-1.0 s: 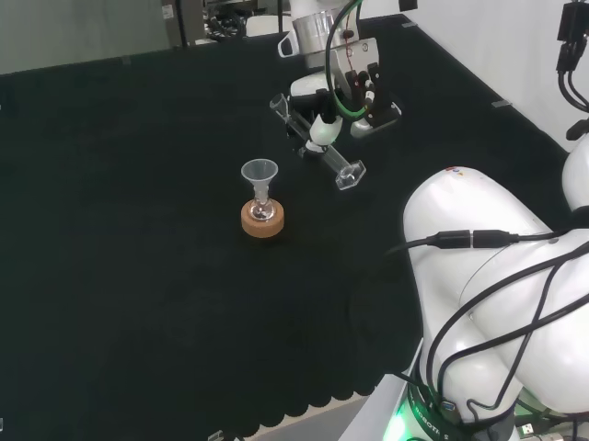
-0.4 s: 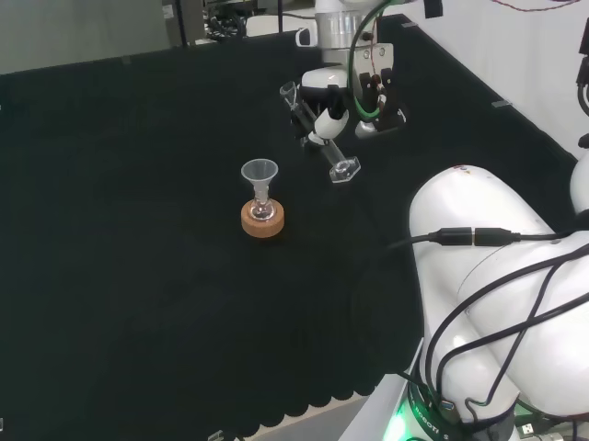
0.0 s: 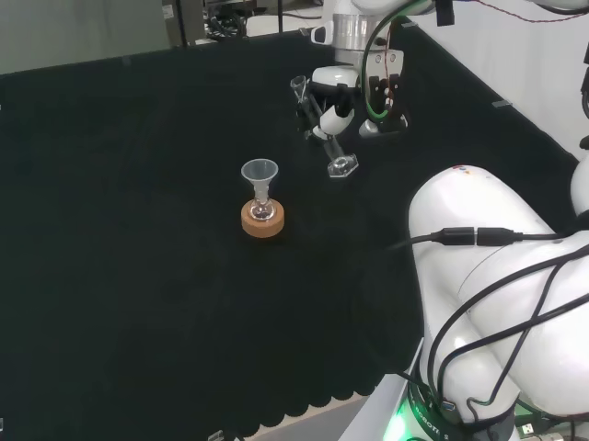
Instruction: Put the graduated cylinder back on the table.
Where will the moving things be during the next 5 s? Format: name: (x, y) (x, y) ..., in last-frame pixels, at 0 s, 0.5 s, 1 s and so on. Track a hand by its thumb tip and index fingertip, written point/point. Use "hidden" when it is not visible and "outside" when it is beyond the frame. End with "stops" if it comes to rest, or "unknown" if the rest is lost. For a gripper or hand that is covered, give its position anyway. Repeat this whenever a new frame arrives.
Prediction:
clear glass graduated cylinder: (321, 127) (319, 118) (313, 117) (309, 117) (308, 121) (307, 123) stops
white and black robot hand: (308, 135)/(300, 116) (306, 125)/(300, 107) (301, 122)/(294, 107) (297, 123)/(291, 109) (296, 126)/(290, 113) (295, 130)/(289, 116) (296, 132)/(290, 118) (297, 133)/(290, 111) (300, 129)/(297, 98) (311, 117)/(312, 80) (323, 106)/(328, 63)

